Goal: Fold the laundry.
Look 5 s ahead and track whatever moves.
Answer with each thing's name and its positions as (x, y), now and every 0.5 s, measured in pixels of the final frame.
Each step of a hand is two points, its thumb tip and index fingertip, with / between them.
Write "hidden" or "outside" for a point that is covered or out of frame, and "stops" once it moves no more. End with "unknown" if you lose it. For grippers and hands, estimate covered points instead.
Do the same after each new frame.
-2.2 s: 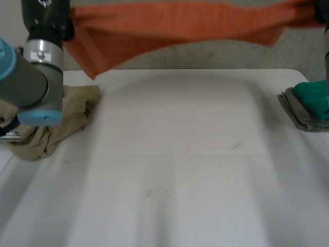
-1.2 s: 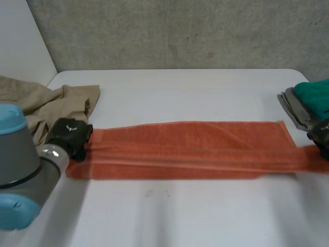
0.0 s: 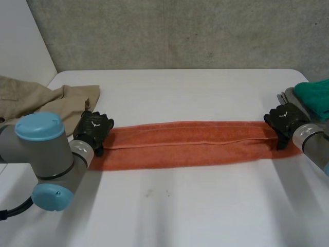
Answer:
orange towel: (189, 145) (189, 145) (190, 144) (192, 72) (190, 60) (187, 126) (191, 133) (194, 140) (199, 141) (206, 143) (188, 145)
left robot hand: (100, 153)/(111, 124) (97, 148)/(106, 127) (97, 141)/(105, 122) (79, 70)/(81, 55) (72, 72)/(74, 57) (86, 143)/(93, 124) (95, 125)/(101, 105) (108, 124)/(115, 85) (105, 140)/(113, 98) (91, 140)/(97, 93) (81, 137)/(85, 88)
right robot hand: (280, 149)/(266, 118) (280, 138)/(269, 115) (282, 125)/(269, 105) (303, 64)/(295, 49) (308, 72)/(301, 57) (290, 142)/(279, 124) (282, 123)/(273, 104) (280, 120)/(272, 97) (308, 139)/(299, 118) (301, 128)/(289, 106) (186, 147)/(173, 130)

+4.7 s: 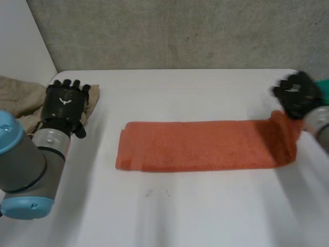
orange towel: (210, 144) (174, 146) (174, 146) (174, 146) (174, 146) (172, 142) (180, 147) (191, 153) (180, 150) (176, 153) (175, 153)
left robot hand: (82, 136)/(87, 87) (81, 138)/(84, 89) (137, 148)/(151, 98) (146, 155)/(155, 114) (139, 146)/(150, 101) (123, 139)/(128, 97) (115, 143)/(120, 98) (111, 150)/(118, 100) (131, 160)/(138, 113) (157, 173)/(163, 129) (159, 163)/(177, 114)
right robot hand: (288, 115)/(275, 92) (118, 169)/(105, 156) (204, 159)/(188, 117) (222, 172)/(207, 130) (220, 175)/(205, 133) (221, 174)/(207, 135) (225, 158)/(211, 123) (228, 137)/(216, 107) (187, 154)/(177, 120) (197, 169)/(191, 129) (193, 179)/(182, 137)

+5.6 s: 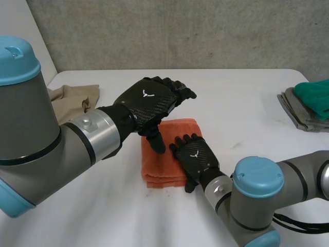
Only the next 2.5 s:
orange towel: (174, 153) (199, 142) (224, 130) (252, 117) (293, 101) (317, 91)
left robot hand: (161, 151)/(195, 96) (165, 148)/(199, 90) (169, 144)/(203, 84) (172, 142)/(207, 80) (173, 145)/(207, 84) (173, 147)/(207, 86)
right robot hand: (188, 191)/(172, 147) (214, 170)/(200, 132) (240, 149)/(228, 117) (261, 132)/(250, 105) outside outside

